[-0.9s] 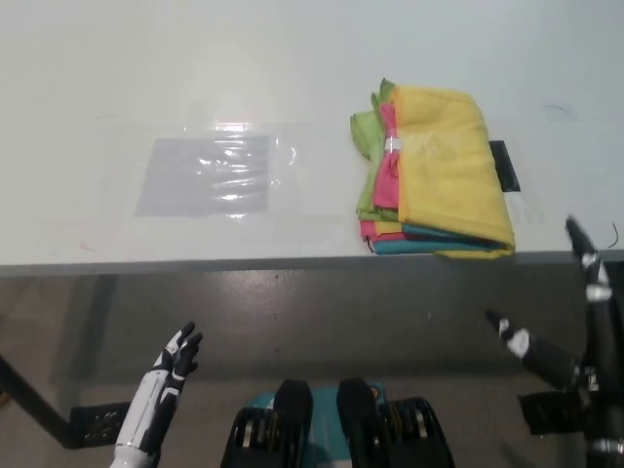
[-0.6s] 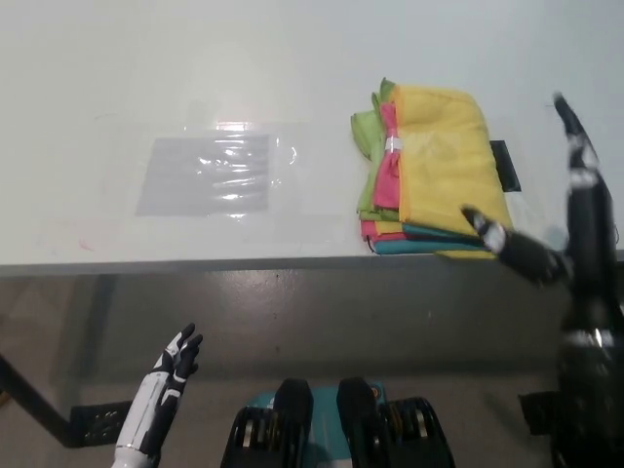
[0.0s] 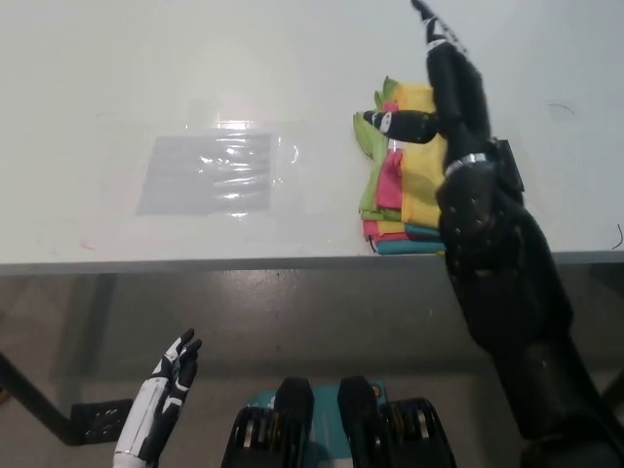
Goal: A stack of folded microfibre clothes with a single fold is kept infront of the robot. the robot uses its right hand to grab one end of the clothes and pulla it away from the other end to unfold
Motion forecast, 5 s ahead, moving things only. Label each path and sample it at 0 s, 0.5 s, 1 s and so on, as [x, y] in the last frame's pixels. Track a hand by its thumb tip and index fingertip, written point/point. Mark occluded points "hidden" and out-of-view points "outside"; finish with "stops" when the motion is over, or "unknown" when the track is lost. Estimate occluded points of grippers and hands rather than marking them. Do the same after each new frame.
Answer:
stack of colourful microfibre cloths: [434, 172] [434, 172] [437, 175] [435, 174] [437, 177] [447, 178] [475, 182] [486, 195] [489, 196] stops
left hand: [194, 360]/[191, 330] [194, 364]/[189, 331] [197, 365]/[190, 331] [200, 364]/[191, 331] [202, 362]/[194, 330] [204, 361]/[195, 331] [210, 364]/[195, 331] [215, 373]/[197, 338] [215, 373]/[198, 340] [210, 368]/[199, 337] [202, 357]/[202, 331]
right hand: [365, 115]/[413, 1] [368, 171]/[399, 79] [369, 176]/[404, 97] [388, 150]/[402, 119] [409, 134]/[417, 121] [454, 105]/[478, 93] [552, 104]/[589, 91] outside outside outside [402, 382]/[455, 262]

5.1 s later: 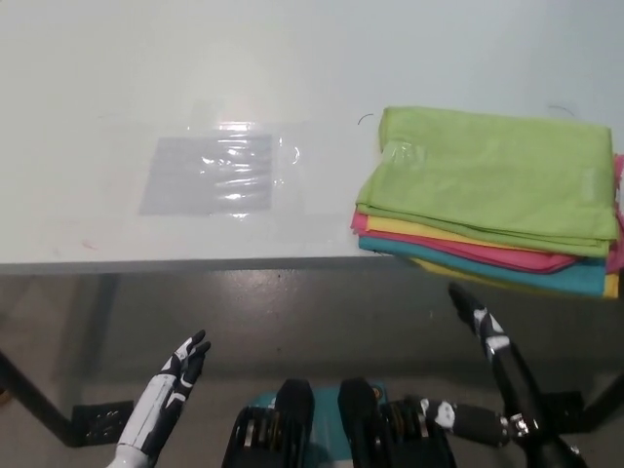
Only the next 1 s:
left hand: [202, 355]/[204, 331] [211, 354]/[210, 324] [215, 350]/[213, 319]
right hand: [406, 400]/[451, 286] [421, 416]/[460, 312] [421, 420]/[455, 316]

